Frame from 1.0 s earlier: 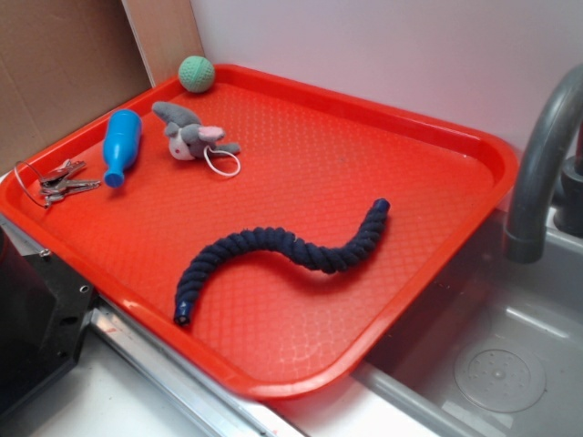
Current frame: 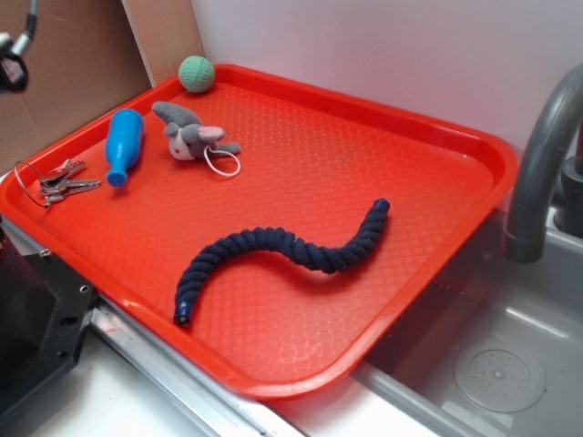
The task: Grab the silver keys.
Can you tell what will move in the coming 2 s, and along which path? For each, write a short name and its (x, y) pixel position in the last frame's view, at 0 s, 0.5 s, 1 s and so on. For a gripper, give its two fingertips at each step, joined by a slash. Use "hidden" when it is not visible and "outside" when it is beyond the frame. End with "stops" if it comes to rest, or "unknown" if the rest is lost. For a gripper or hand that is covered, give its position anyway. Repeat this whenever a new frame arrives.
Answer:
silver keys on wire ring: (62, 183) (62, 183) (62, 183) (66, 176) (70, 169)
robot's right gripper: outside/(19, 85) outside/(48, 123) (9, 167)/(71, 162) (31, 184)/(77, 180) (40, 174)/(60, 173)

